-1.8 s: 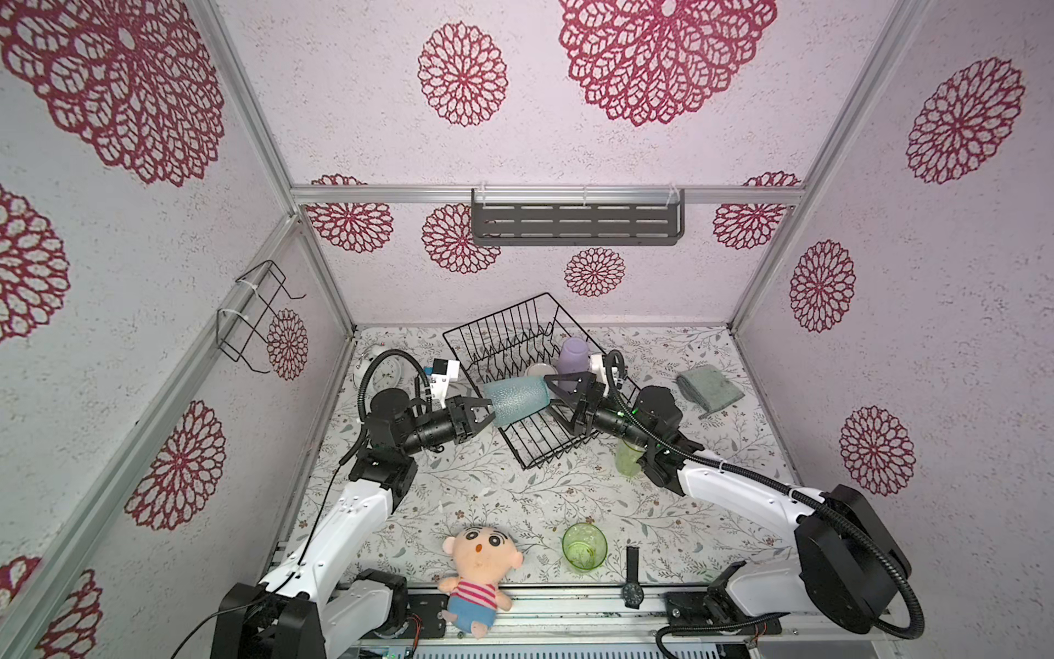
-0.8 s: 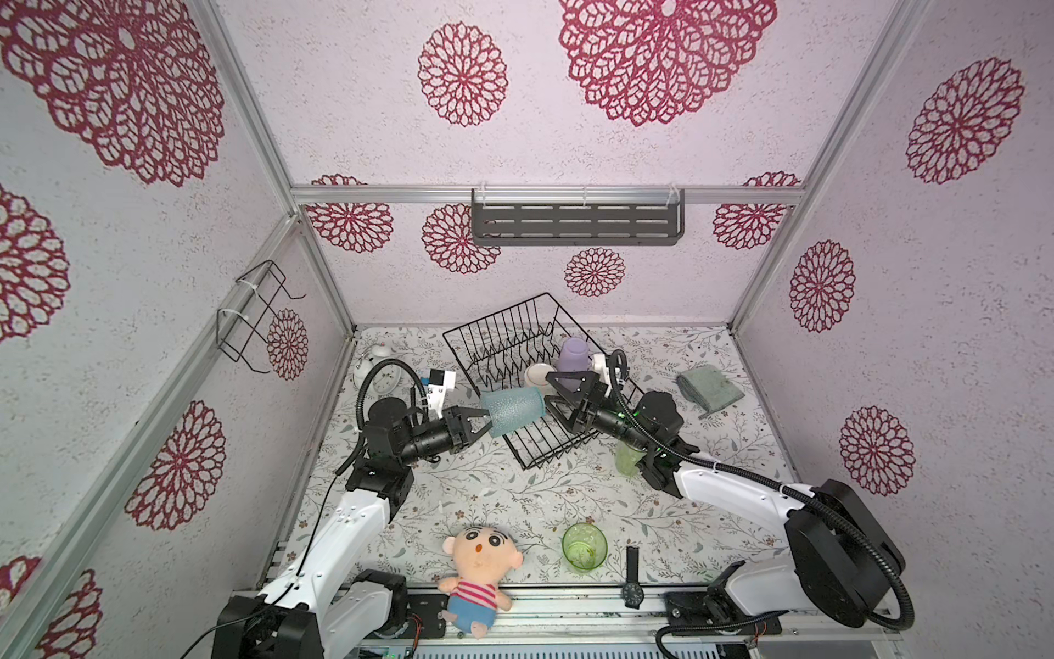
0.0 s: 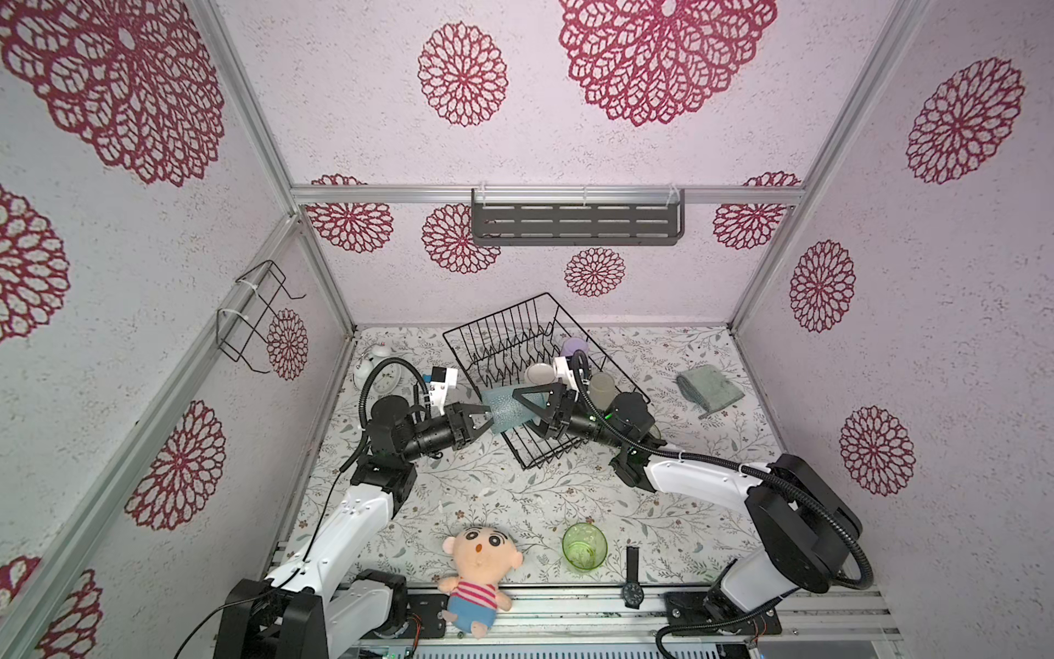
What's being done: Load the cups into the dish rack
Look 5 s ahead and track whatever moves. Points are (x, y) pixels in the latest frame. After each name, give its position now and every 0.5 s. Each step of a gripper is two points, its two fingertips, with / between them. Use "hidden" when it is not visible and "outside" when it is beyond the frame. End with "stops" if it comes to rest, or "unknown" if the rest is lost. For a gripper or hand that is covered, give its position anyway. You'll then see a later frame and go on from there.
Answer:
teal cup: (512, 407) (511, 409) (527, 405) (559, 396) (567, 404) (567, 414) (567, 423) stops
robot's left gripper: (502, 413)/(503, 412) (501, 415)/(504, 410) (480, 422)/(491, 411) (463, 430)/(480, 417) (456, 436)/(475, 422) (454, 439)/(474, 425) (454, 439)/(474, 425) (459, 441)/(478, 427) (493, 453)/(514, 450) (531, 491)/(558, 501) (554, 524)/(583, 544)
robot's right gripper: (513, 394)/(511, 408) (508, 399)/(509, 411) (528, 393)/(541, 400) (557, 383)/(582, 384) (560, 403)/(588, 399) (554, 414)/(581, 408) (553, 421)/(581, 414) (549, 421)/(584, 412) (579, 392)/(621, 387) (668, 401)/(712, 414) (691, 406)/(733, 427)

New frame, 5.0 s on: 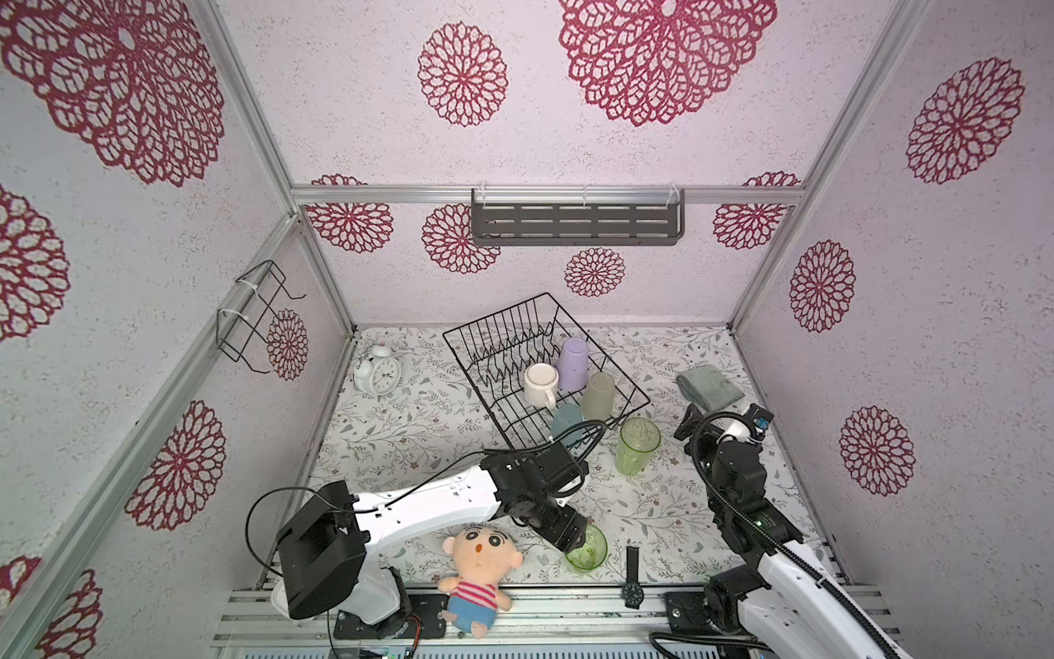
short green glass: (583, 545) (583, 545) (583, 537) (569, 485) (560, 452) (565, 451) (569, 451) (567, 444) (562, 436) (553, 415) (540, 392)
robot's left gripper: (554, 524)/(583, 544) (562, 531)/(584, 551) (570, 526)/(572, 529) (549, 471)/(552, 473) (538, 444)/(540, 444) (551, 451)/(552, 451) (554, 452)/(555, 452) (557, 446)/(557, 445) (555, 440)/(555, 439) (527, 429)/(530, 422) (459, 421)/(466, 407)
robot's right gripper: (691, 406)/(733, 427) (694, 407)/(734, 429) (695, 408)/(735, 430) (685, 394)/(731, 407) (629, 410)/(666, 393) (598, 473)/(613, 422) (573, 482)/(575, 430) (567, 466)/(569, 420) (562, 459)/(564, 415) (549, 440)/(556, 404) (537, 400)/(553, 373)

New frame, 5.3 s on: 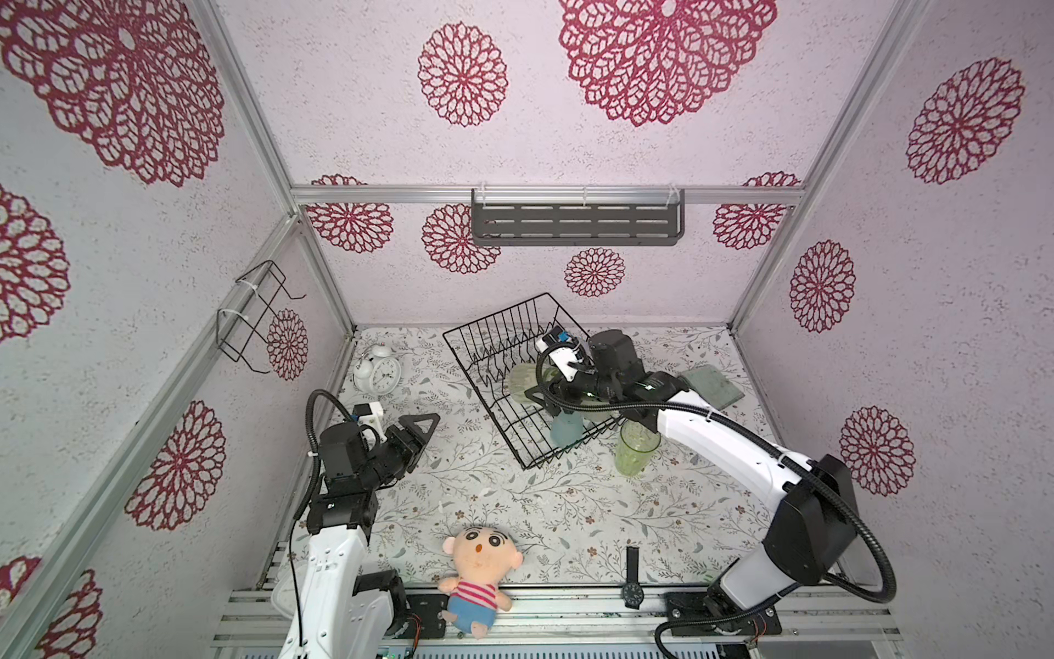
short green glass: (530, 384) (514, 386) (508, 394) stops
robot's left gripper: (428, 436)/(438, 416) (425, 446)/(436, 425) (426, 449)/(437, 427) (428, 452)/(439, 430) (429, 457)/(440, 435) (429, 457)/(440, 435) (429, 457)/(440, 434) (428, 439)/(440, 422) (496, 433)/(519, 434) (561, 443)/(592, 451) (594, 439)/(628, 450)
robot's right gripper: (527, 393)/(547, 372) (503, 402)/(525, 381) (504, 405)/(525, 385) (504, 403)/(526, 384) (503, 403)/(525, 384) (500, 405)/(529, 381) (501, 403)/(532, 379) (513, 386)/(549, 362) (580, 381)/(619, 377) (650, 387)/(687, 401) (679, 393)/(714, 414)

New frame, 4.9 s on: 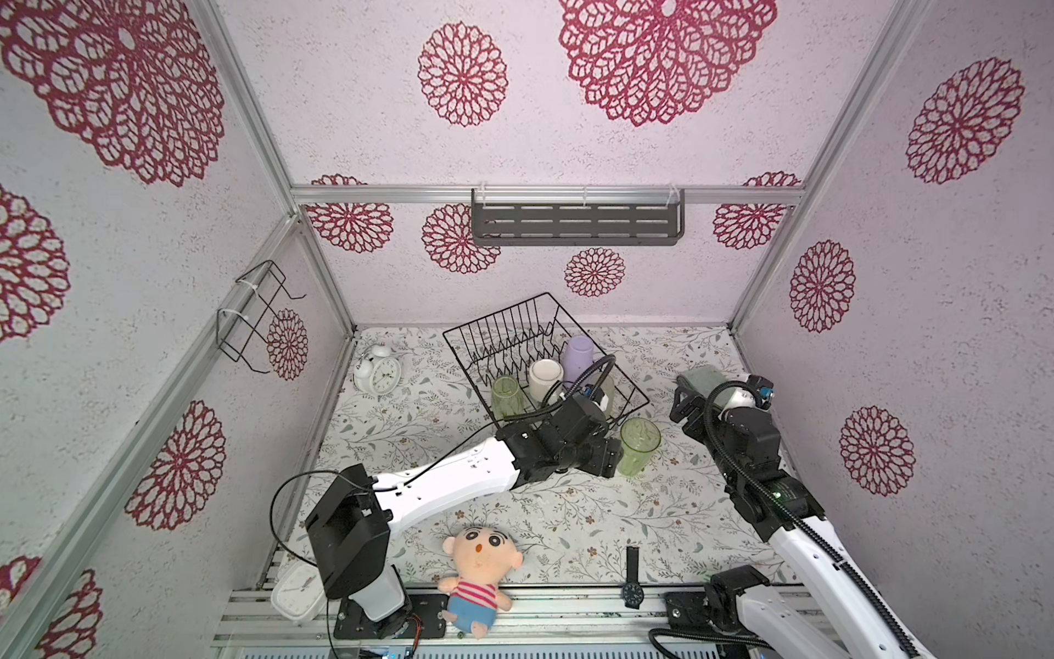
tall green glass: (636, 446) (637, 446) (639, 447) (637, 453) (617, 452) (572, 421) (550, 407) (537, 396) (529, 395) (526, 405) (530, 415)
robot's left gripper: (587, 442)/(621, 453) (605, 437)/(633, 446) (615, 435)/(639, 442) (620, 447)/(623, 447) (602, 446)/(605, 446) (550, 423)/(552, 423) (541, 409)/(542, 409) (539, 400)/(539, 399) (530, 400)/(532, 397) (494, 407)/(500, 400) (467, 419)/(477, 410)
robot's right gripper: (679, 390)/(714, 411) (681, 395)/(716, 416) (682, 395)/(718, 417) (682, 397)/(718, 419) (661, 396)/(694, 414) (626, 395)/(640, 409) (561, 392)/(562, 406) (552, 374)/(552, 390) (539, 369)/(541, 383) (535, 377)/(543, 388) (529, 402)/(550, 405)

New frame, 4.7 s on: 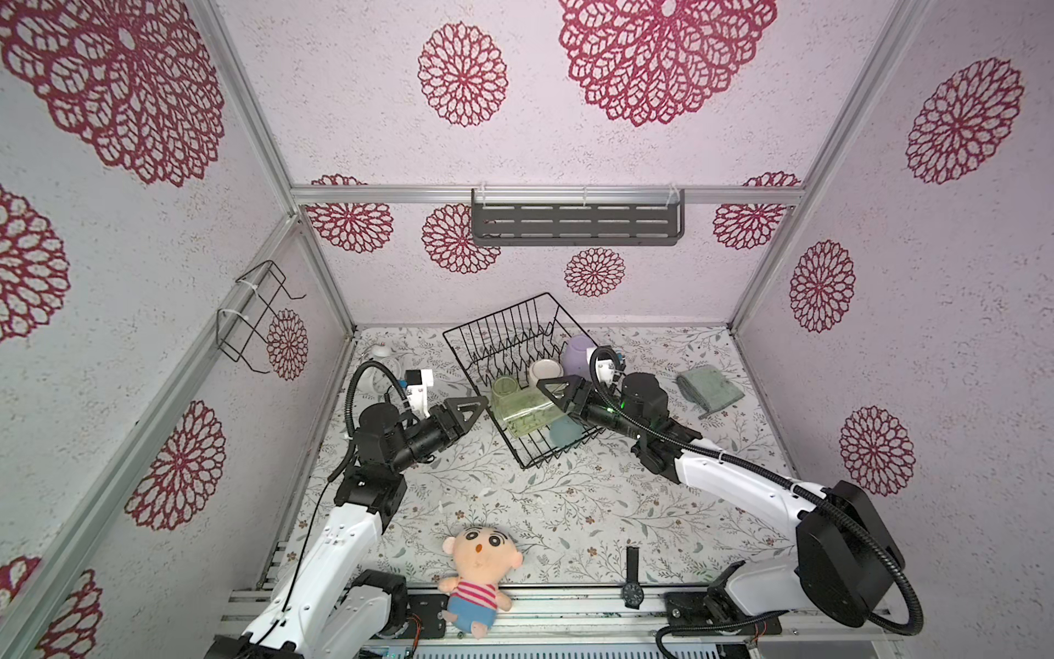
robot's left gripper: (479, 407)/(486, 400) (463, 422)/(474, 412) (443, 432)/(458, 421) (433, 437)/(450, 424) (433, 438)/(451, 425) (432, 438)/(450, 425) (387, 429)/(424, 405) (355, 436)/(397, 410) (355, 433)/(400, 418) (357, 428)/(399, 417) (366, 416)/(405, 407)
robot's right gripper: (539, 383)/(550, 394) (518, 403)/(543, 397) (519, 411)/(546, 398) (515, 419)/(541, 404) (512, 416)/(541, 400) (513, 413)/(545, 396) (581, 388)/(630, 378) (662, 405)/(711, 408) (680, 426)/(726, 429) (676, 420)/(718, 423) (677, 418)/(719, 421)

